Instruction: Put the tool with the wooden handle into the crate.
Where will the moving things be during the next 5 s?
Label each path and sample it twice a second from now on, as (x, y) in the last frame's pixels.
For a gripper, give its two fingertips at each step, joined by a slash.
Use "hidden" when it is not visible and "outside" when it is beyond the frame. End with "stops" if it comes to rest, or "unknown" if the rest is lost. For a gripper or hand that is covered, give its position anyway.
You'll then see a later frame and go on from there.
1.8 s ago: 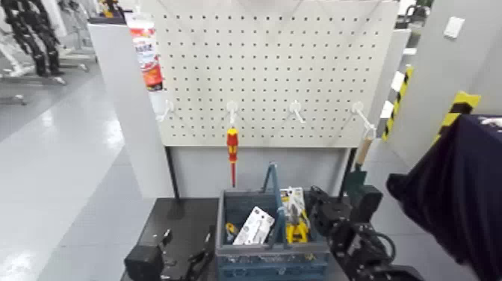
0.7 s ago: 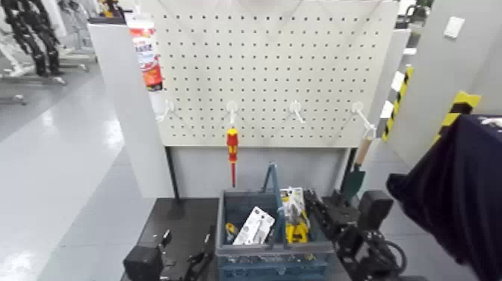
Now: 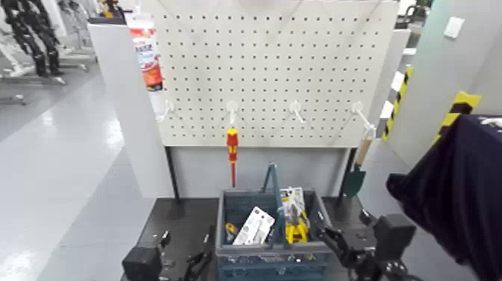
robot's right gripper: (318, 219)/(362, 214) (328, 242)/(376, 237) (333, 249)/(382, 243) (362, 232)/(405, 221) (375, 209)/(414, 195) (378, 192)/(412, 177) (369, 182)/(399, 167) (360, 175)/(388, 160) (355, 168)/(381, 154) (355, 158)/(368, 153) (357, 156)/(361, 154)

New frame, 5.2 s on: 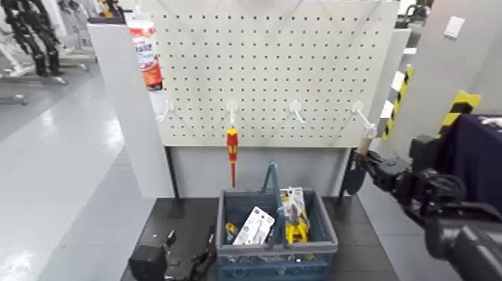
garden trowel with wooden handle: (358, 166) (360, 161) (361, 160) (358, 163) (337, 178) (310, 196) (297, 203) (295, 217) (300, 239) stops
robot's right gripper: (357, 155)/(360, 154) (357, 149)/(362, 147) (361, 149)/(366, 147) (359, 150)/(363, 149) (339, 164)/(343, 163) (308, 186)/(312, 185) (292, 194)/(296, 194) (288, 196)/(299, 195) (296, 191)/(325, 185) (308, 188)/(346, 181) (322, 207)/(369, 199)

